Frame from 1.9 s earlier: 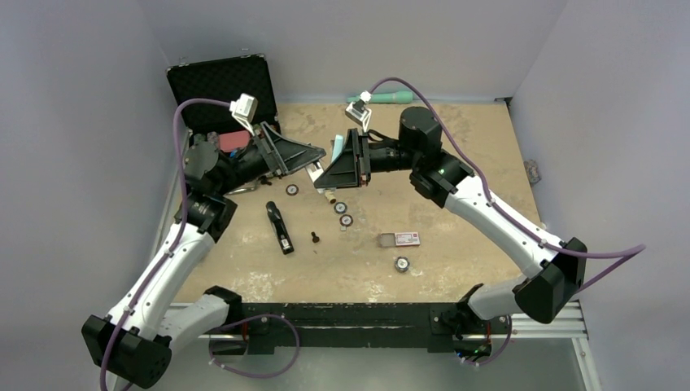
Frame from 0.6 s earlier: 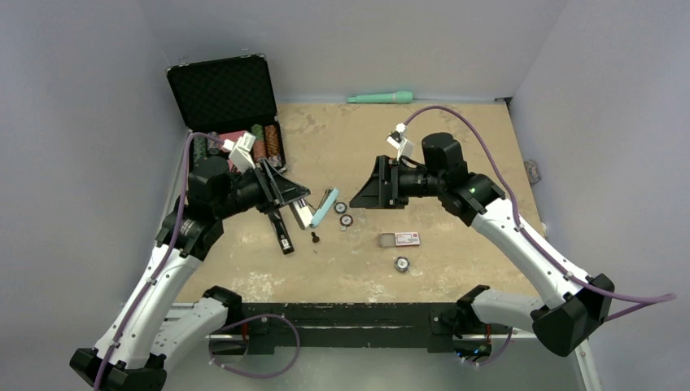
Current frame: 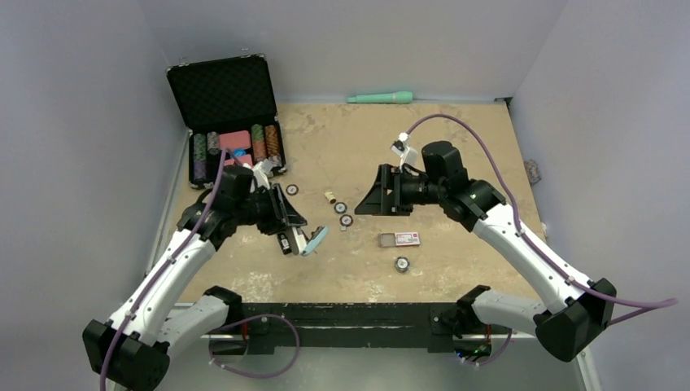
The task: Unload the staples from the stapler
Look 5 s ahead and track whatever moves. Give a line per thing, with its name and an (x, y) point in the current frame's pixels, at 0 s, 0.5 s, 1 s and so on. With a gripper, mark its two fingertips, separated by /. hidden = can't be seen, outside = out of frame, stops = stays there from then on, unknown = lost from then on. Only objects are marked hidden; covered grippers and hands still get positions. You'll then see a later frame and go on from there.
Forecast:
light blue stapler: (307, 240) (313, 252) (319, 243) (326, 234) (328, 231) (329, 231) (330, 230) (331, 222) (329, 203) (326, 183) (328, 166)
robot's left gripper: (298, 225)/(305, 222) (308, 240)/(316, 236) (319, 229)/(327, 225) (322, 223)/(330, 220) (323, 220)/(331, 217) (324, 220)/(332, 217) (324, 219)/(332, 215) (324, 206)/(332, 203) (309, 170)/(318, 167) (312, 167)/(320, 163) (326, 144)/(330, 142)
robot's right gripper: (356, 210)/(372, 211) (351, 211)/(365, 215) (346, 214)/(354, 218) (339, 219)/(339, 219) (335, 227)/(335, 227) (336, 229)/(336, 229) (337, 230)/(337, 230) (338, 231)/(338, 231) (353, 240)/(353, 240) (340, 210)/(352, 209) (347, 189)/(356, 184)

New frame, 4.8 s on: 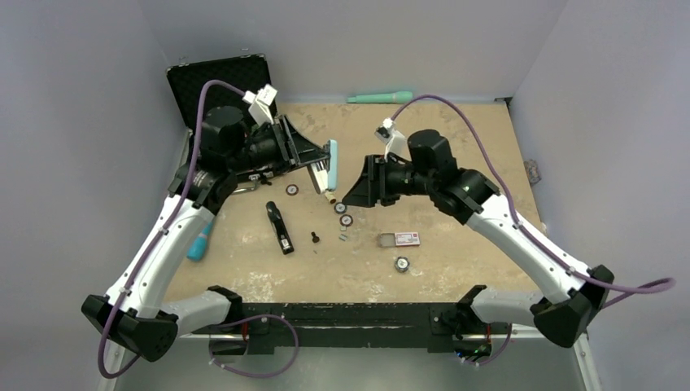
light blue stapler: (326, 168) (331, 160) (337, 155) (341, 155) (351, 155) (361, 155) (363, 157) (359, 162) (356, 167) (342, 184) (318, 198)
robot's left gripper: (323, 155)/(328, 152) (329, 133)/(330, 130) (334, 140)/(334, 138) (343, 143)/(342, 141) (358, 142)/(358, 140) (365, 146)/(365, 144) (366, 145)/(366, 144) (336, 160)/(349, 153) (260, 192)/(291, 184) (223, 227)/(259, 225) (213, 237)/(249, 232)
robot's right gripper: (343, 200)/(355, 198) (350, 186)/(357, 176) (353, 185)/(360, 176) (361, 193)/(368, 179) (360, 189)/(368, 174) (352, 183)/(360, 173) (348, 180)/(350, 178) (350, 181)/(353, 178) (349, 187)/(355, 186) (343, 204)/(351, 203) (315, 217)/(323, 215)

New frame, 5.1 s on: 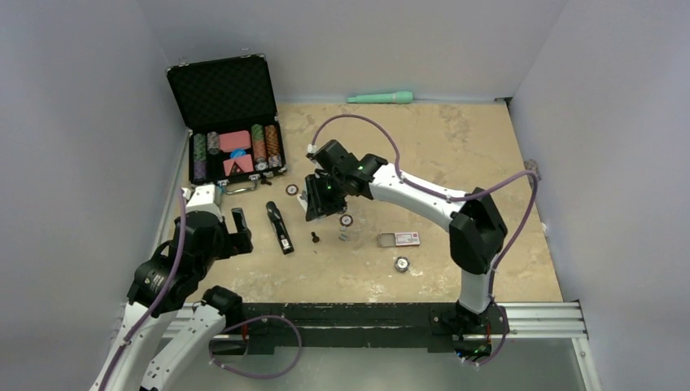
light blue stapler: (310, 202) (305, 206) (299, 210) stops
robot's right gripper: (310, 218)/(318, 216) (298, 229)/(306, 227) (296, 221)/(304, 219) (291, 223)/(308, 217) (289, 217)/(308, 211) (305, 199)/(325, 192) (341, 224)/(360, 214) (345, 229)/(360, 220) (344, 239)/(357, 231) (341, 241)/(352, 234) (338, 239)/(347, 234)

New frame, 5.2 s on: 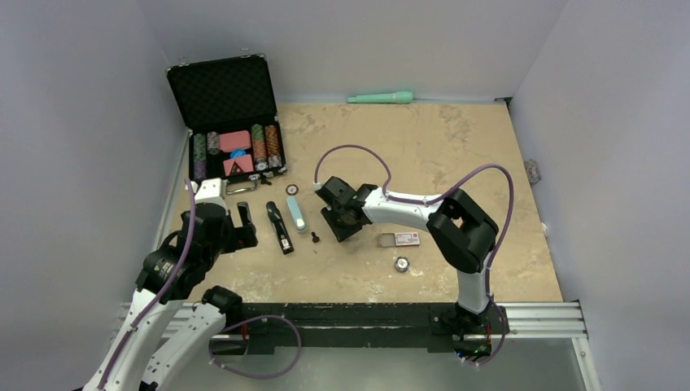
robot's left gripper: (218, 233)/(253, 227) (218, 232)/(253, 227) (218, 232)/(253, 227) (218, 232)/(253, 227) (217, 233)/(252, 227) (216, 233)/(251, 227) (212, 233)/(247, 226) (209, 233)/(245, 225) (204, 234)/(239, 225) stops
robot's right gripper: (339, 239)/(346, 235) (339, 239)/(344, 236) (341, 239)/(343, 237) (335, 235)/(338, 233) (328, 224)/(331, 223) (346, 215)/(350, 215) (379, 209)/(383, 211) (380, 234)/(383, 236) (375, 235)/(378, 237) (383, 236)/(385, 238) (387, 237)/(389, 240)

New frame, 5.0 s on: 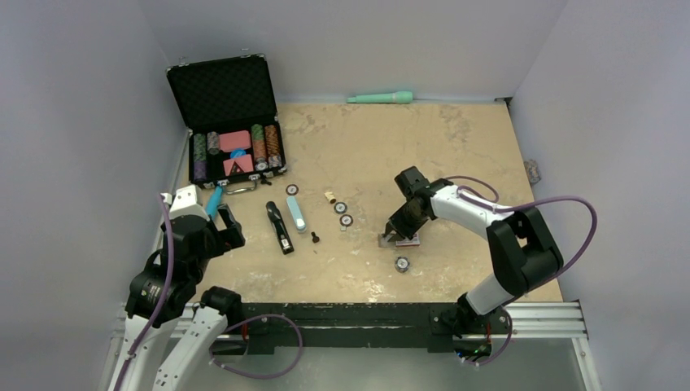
robot's right gripper: (387, 237)/(389, 239) (388, 240)/(390, 242) (388, 237)/(390, 239) (382, 232)/(384, 234) (390, 235)/(393, 236) (381, 233)/(384, 234) (384, 233)/(387, 233) (384, 232)/(387, 232) (381, 231)/(389, 232) (375, 225)/(385, 226) (346, 209)/(356, 208)

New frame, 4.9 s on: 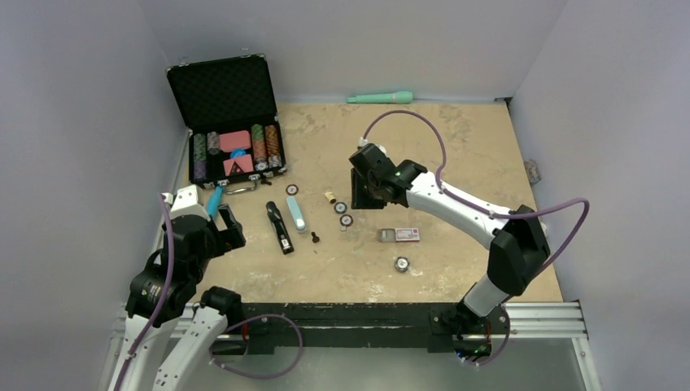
silver staple strip: (344, 228) (344, 228) (344, 228) (344, 228) (344, 228) (346, 230) (361, 231) (375, 233) (390, 234) hidden hidden
robot's right gripper: (353, 206)/(363, 206) (340, 225)/(350, 225) (338, 229)/(349, 229) (339, 228)/(349, 228) (343, 228)/(347, 228) (346, 230)/(350, 230) (363, 233)/(367, 233) (380, 239)/(384, 240) (392, 235)/(395, 235) stops

